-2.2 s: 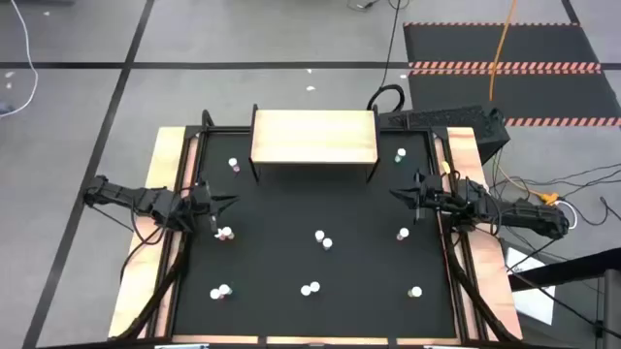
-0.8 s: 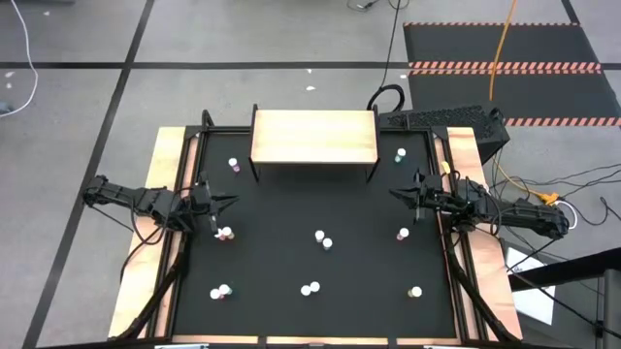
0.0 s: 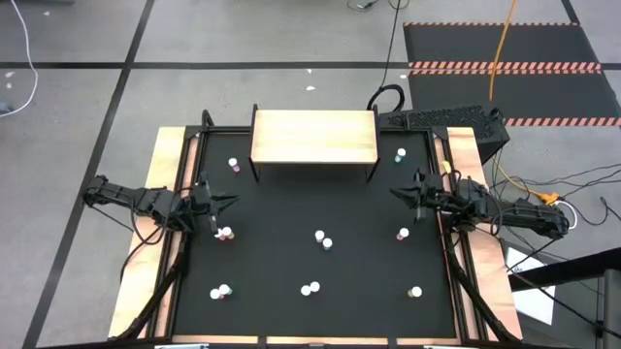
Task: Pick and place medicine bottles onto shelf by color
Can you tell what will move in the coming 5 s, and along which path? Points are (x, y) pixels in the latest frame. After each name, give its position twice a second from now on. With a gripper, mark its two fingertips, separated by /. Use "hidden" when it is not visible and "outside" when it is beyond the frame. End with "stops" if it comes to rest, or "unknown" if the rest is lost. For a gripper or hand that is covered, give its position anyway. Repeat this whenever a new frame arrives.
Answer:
left gripper: (240, 198)/(240, 196) (239, 197)/(238, 195) (233, 188)/(231, 185) (222, 165)/(218, 160) (231, 165)/(228, 161) (256, 184)/(254, 180) (273, 213)/(273, 207) (269, 232)/(274, 220) (236, 235)/(246, 222) (224, 238)/(236, 226) (223, 239)/(235, 227)
right gripper: (389, 191)/(390, 189) (402, 171)/(404, 168) (399, 174)/(401, 171) (388, 157)/(390, 153) (381, 153)/(383, 149) (375, 155)/(376, 151) (362, 172)/(363, 168) (347, 183)/(349, 179) (349, 190)/(351, 181) (340, 201)/(344, 188) (336, 203)/(341, 190)

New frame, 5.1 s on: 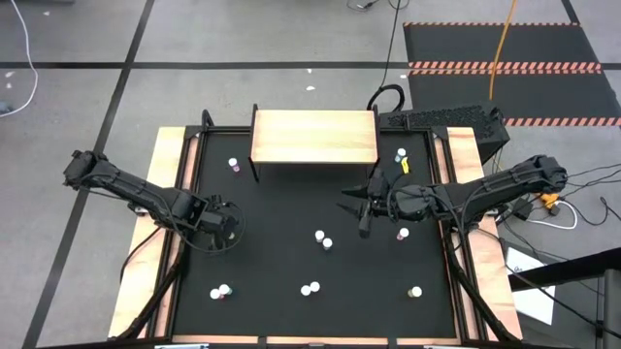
yellow bottle with white cap: (229, 233) (229, 233) hidden hidden hidden (245, 216) (255, 192) (265, 168) (271, 140) hidden hidden
left gripper: (223, 239)/(235, 228) (223, 239)/(235, 228) (224, 238)/(234, 229) (225, 238)/(233, 230) (230, 235)/(238, 228) (241, 220)/(249, 212) (251, 195)/(259, 188) (260, 171)/(270, 164) (267, 142)/(276, 136) (263, 121)/(272, 114) (260, 99)/(269, 93)
right gripper: (336, 204)/(341, 191) (335, 202)/(340, 189) (335, 200)/(340, 188) (336, 199)/(340, 187) (336, 197)/(340, 186) (336, 195)/(341, 185) (337, 194)/(342, 184) (340, 189)/(345, 180) (343, 188)/(349, 179) (347, 176)/(353, 168) (351, 164)/(356, 157)

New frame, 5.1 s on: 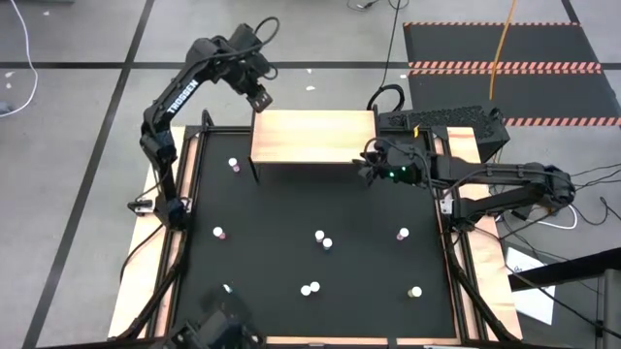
left gripper: (259, 95)/(268, 88) (264, 103)/(273, 97) (269, 111)/(278, 105) (272, 116)/(280, 111) (271, 117)/(281, 110) (266, 118)/(277, 110) (255, 121)/(265, 112) (244, 123)/(253, 114) (257, 154)/(264, 142) (285, 203)/(290, 189) (309, 245)/(314, 226)
right gripper: (351, 162)/(357, 155) (353, 160)/(359, 153) (355, 158)/(361, 151) (356, 157)/(362, 150) (355, 158)/(361, 151) (354, 158)/(360, 152) (352, 158)/(356, 153) (350, 158)/(353, 155) (350, 173)/(353, 169) (352, 199)/(356, 193) (355, 217)/(359, 209)

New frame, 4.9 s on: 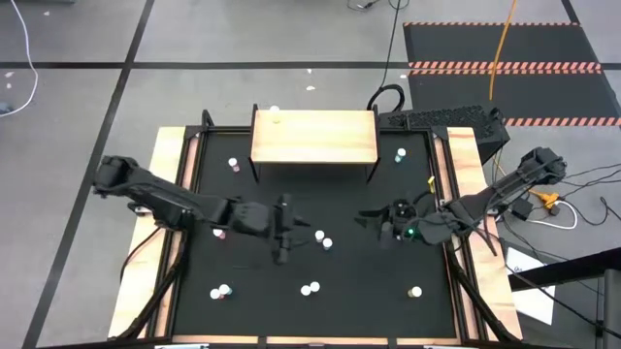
purple bottle with white cap: (319, 237) (319, 237) (319, 236) (319, 236) (318, 237) (318, 237) (319, 236) (318, 218) (314, 162) (302, 121) (302, 115)
left gripper: (308, 242)/(311, 226) (311, 247)/(318, 225) (314, 245)/(319, 225) (316, 242)/(319, 229) (316, 240)/(318, 231) (316, 240)/(318, 231) (316, 240)/(318, 231) (316, 223)/(317, 213) (316, 167)/(316, 157) (303, 126)/(301, 117) (303, 120)/(300, 111)
right gripper: (353, 219)/(358, 212) (354, 211)/(358, 204) (353, 210)/(357, 203) (353, 210)/(357, 204) (353, 210)/(357, 204) (353, 211)/(357, 204) (352, 211)/(357, 205) (352, 211)/(357, 204) (349, 204)/(354, 197) (348, 182)/(352, 176) (349, 161)/(354, 155)

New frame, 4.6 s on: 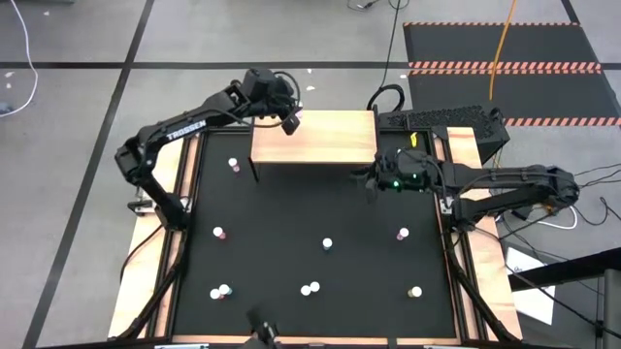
left gripper: (300, 119)/(297, 110) (303, 120)/(300, 111) (303, 120)/(300, 111) (304, 120)/(300, 111) (304, 121)/(300, 111) (304, 123)/(298, 107) (302, 113)/(295, 99) (298, 108)/(290, 95) (293, 105)/(284, 92) (290, 163)/(285, 145) (296, 211)/(295, 189)
right gripper: (348, 176)/(352, 172) (349, 161)/(354, 155) (350, 159)/(355, 154) (350, 159)/(355, 153) (350, 159)/(355, 153) (350, 159)/(355, 153) (350, 159)/(355, 153) (348, 160)/(353, 154) (345, 161)/(349, 154) (345, 185)/(347, 175) (350, 202)/(351, 189)

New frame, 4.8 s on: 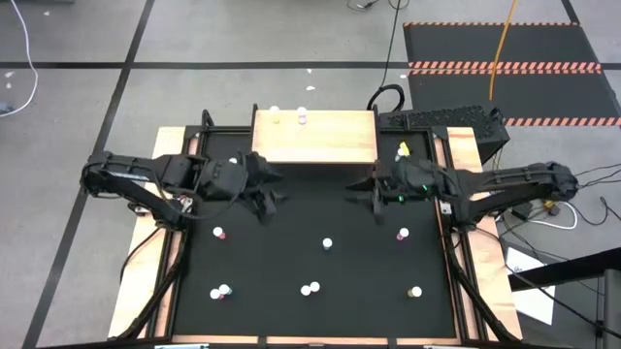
left gripper: (288, 199)/(285, 177) (307, 229)/(309, 207) (326, 259)/(332, 238) (325, 252)/(332, 232) (325, 252)/(332, 233) (325, 251)/(331, 235) stops
right gripper: (345, 200)/(345, 187) (358, 205)/(360, 192) (370, 209)/(375, 198) (384, 200)/(388, 188) (388, 198)/(392, 185) stops

